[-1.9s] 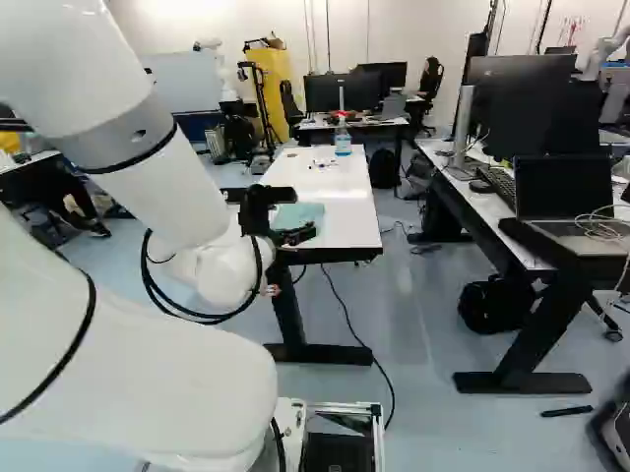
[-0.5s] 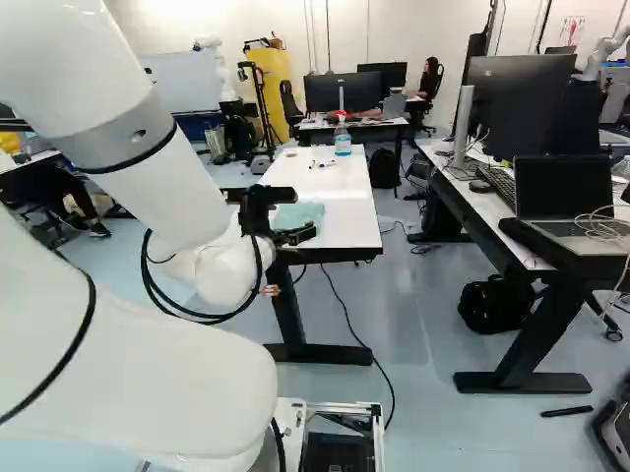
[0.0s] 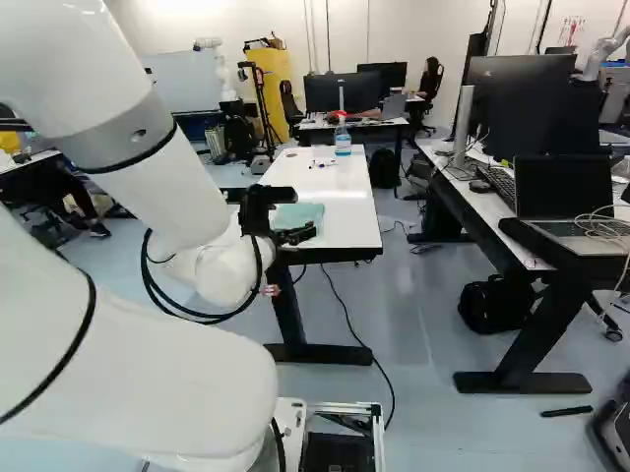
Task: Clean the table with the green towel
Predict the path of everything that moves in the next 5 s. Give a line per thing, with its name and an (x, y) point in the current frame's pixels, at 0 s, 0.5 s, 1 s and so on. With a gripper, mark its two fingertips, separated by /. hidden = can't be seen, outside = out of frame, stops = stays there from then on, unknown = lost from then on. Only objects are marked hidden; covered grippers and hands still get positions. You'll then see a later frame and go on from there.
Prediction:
robot's right gripper: (269, 226)/(313, 226) (275, 210)/(318, 210) (278, 199)/(319, 199) (281, 199)/(320, 199) (281, 201)/(319, 201) (279, 203)/(317, 202) (280, 199)/(316, 198) (280, 202)/(316, 202) (282, 211)/(317, 210) (283, 212)/(317, 212) (297, 214)/(304, 214)

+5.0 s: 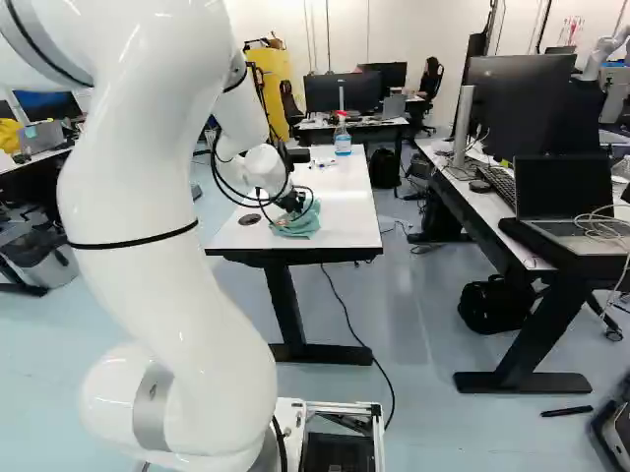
green towel: (296, 219) (297, 218) (299, 208) (297, 201) (295, 196) stops
robot's right gripper: (297, 214)/(304, 214) (300, 208)/(302, 208) (303, 193)/(305, 193) (299, 185)/(302, 185) (294, 180)/(296, 180) (293, 179)/(295, 179) (293, 185)/(296, 185) (294, 191)/(296, 190) (293, 192)/(296, 192) stops

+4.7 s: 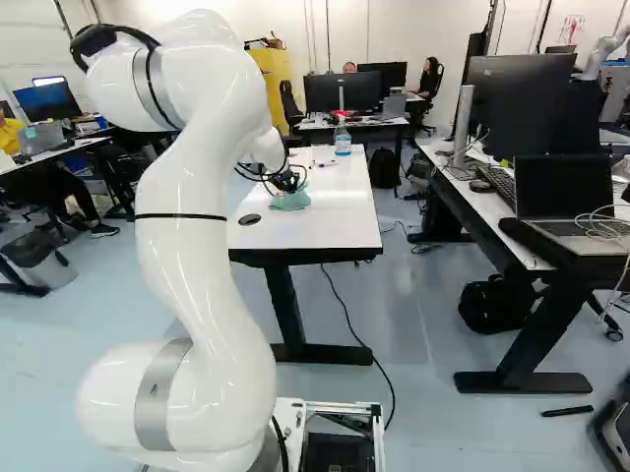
green towel: (290, 199) (294, 198) (301, 197) (308, 195) (306, 193) (301, 195) (297, 199) (299, 202) (306, 201) (314, 199) (314, 196)
robot's right gripper: (294, 196)/(296, 196) (297, 195)/(299, 195) (308, 194)/(311, 194) (316, 191)/(318, 191) (308, 188)/(310, 188) (297, 191)/(299, 191) (292, 196)/(294, 195) (300, 198)/(302, 198) (312, 198)/(314, 198) (322, 196)/(324, 196) (318, 191)/(320, 191)

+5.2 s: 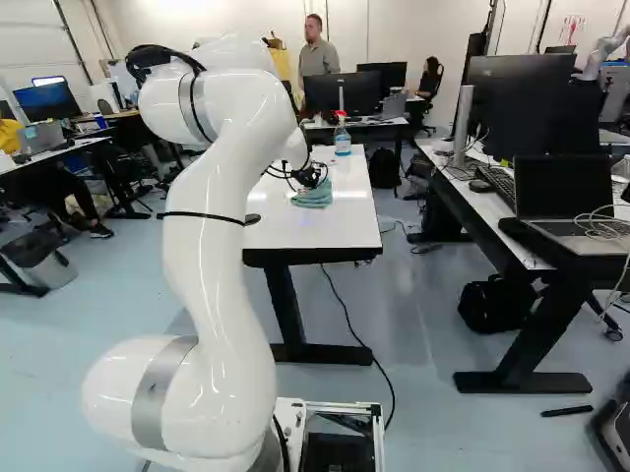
green towel: (313, 195) (307, 194) (298, 195) (295, 199) (297, 202) (298, 201) (300, 202) (301, 204) (300, 206) (297, 210) (295, 217)
robot's right gripper: (315, 189)/(317, 189) (304, 189)/(306, 189) (293, 190)/(295, 190) (289, 195)/(292, 195) (294, 199)/(297, 198) (296, 192)/(299, 192) (299, 193)/(302, 193) (303, 198)/(306, 198) (303, 198)/(305, 198) (297, 198)/(300, 198) (294, 205)/(296, 205)

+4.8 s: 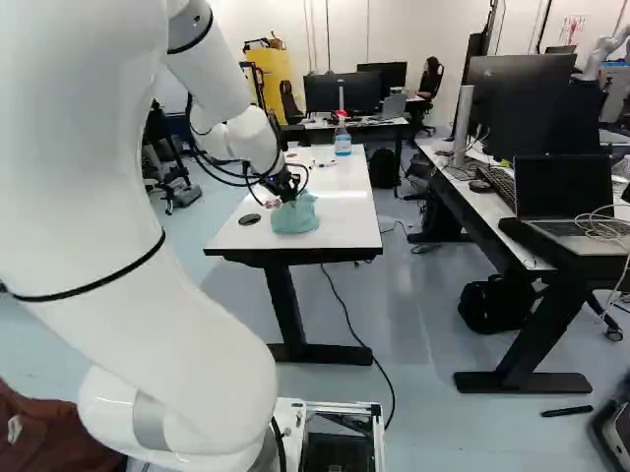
green towel: (294, 214) (295, 221) (295, 227) stops
robot's right gripper: (295, 202)/(297, 202) (294, 209)/(297, 209) (295, 212)/(301, 212) (278, 210)/(315, 209) (275, 204)/(316, 204) (274, 207)/(317, 207) (275, 208)/(317, 208) (275, 211)/(317, 211) (274, 215)/(316, 215) (273, 220)/(315, 220) (271, 223)/(314, 223)

